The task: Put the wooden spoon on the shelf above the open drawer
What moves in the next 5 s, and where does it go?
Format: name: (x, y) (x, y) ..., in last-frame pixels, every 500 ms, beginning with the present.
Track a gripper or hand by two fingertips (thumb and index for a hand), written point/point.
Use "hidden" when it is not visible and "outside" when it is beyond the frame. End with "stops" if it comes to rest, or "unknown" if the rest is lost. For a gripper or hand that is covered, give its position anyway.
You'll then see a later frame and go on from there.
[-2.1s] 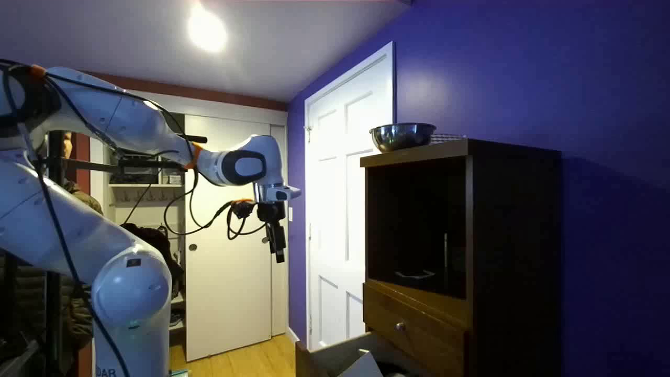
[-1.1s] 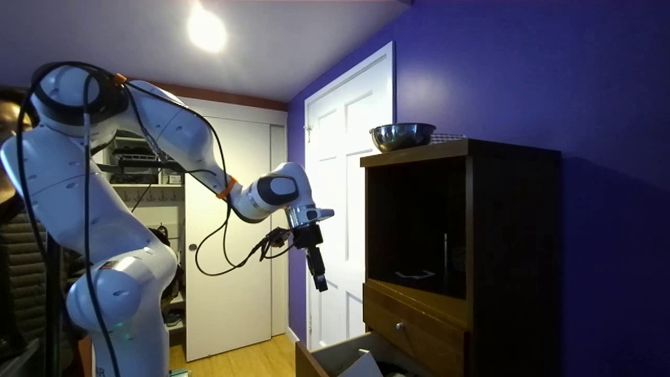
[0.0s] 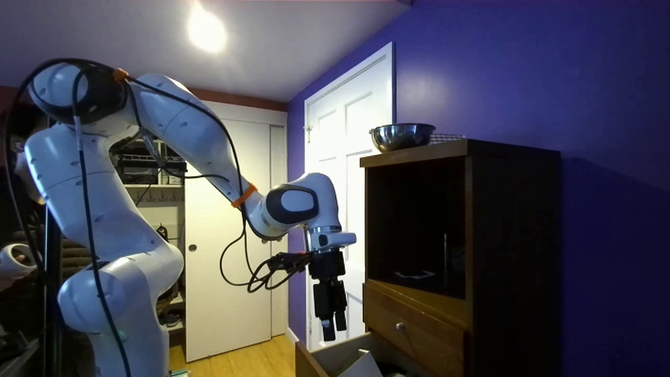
light wooden spoon: hidden hidden hidden hidden hidden hidden (394, 367) (387, 360) (379, 351) (390, 372) (440, 375)
gripper: (332, 339)/(343, 330) (322, 351)/(343, 341) outside/(357, 367) outside outside outside (403, 376)/(407, 375) (394, 330)/(399, 328) (381, 315)/(385, 313) (370, 316)/(374, 314) (354, 320)/(373, 314)

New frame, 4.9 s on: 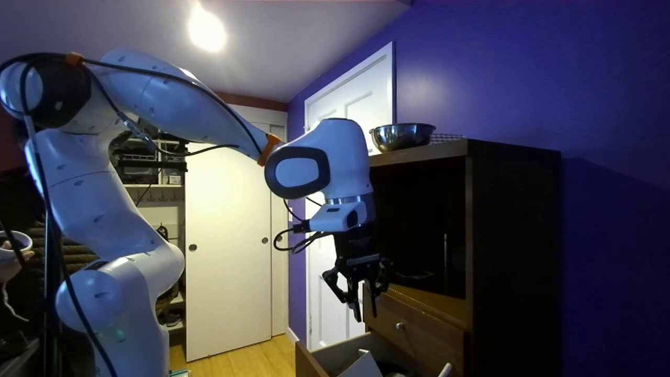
operator's hand: (15, 244)/(32, 254) (23, 270)/(40, 279) (21, 290)/(34, 300) (24, 324)/(40, 330) (8, 336)/(21, 343) (9, 326)/(18, 332) outside outside outside outside outside
gripper: (360, 320)/(373, 316) (343, 320)/(371, 308) (344, 328)/(372, 313) (360, 343)/(376, 329) (397, 373)/(400, 356) outside/(412, 363) outside/(422, 373) outside/(415, 371) outside/(419, 368) outside outside

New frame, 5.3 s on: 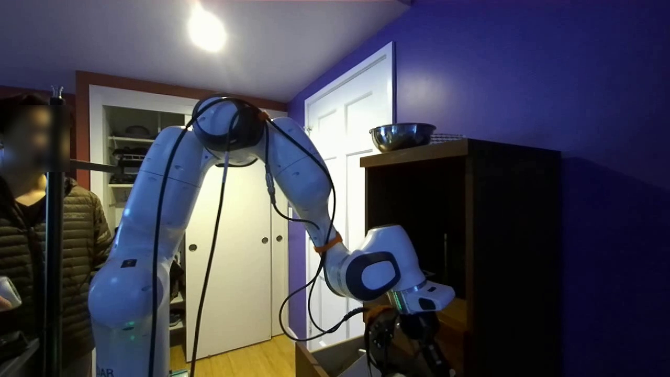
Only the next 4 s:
light wooden spoon: (442, 375) (418, 370) (389, 360) (368, 342) (373, 327) (380, 314) (385, 298) (395, 276) (407, 259)
operator's hand: (3, 298)/(12, 305) outside outside outside outside outside outside outside (23, 207)/(40, 214)
gripper: outside (445, 376)/(445, 373) (422, 361)/(425, 356) (403, 352)/(408, 347) (399, 346)/(406, 343) (401, 337)/(408, 335) (378, 326)/(385, 327) (381, 306)/(388, 307) (383, 284)/(389, 287)

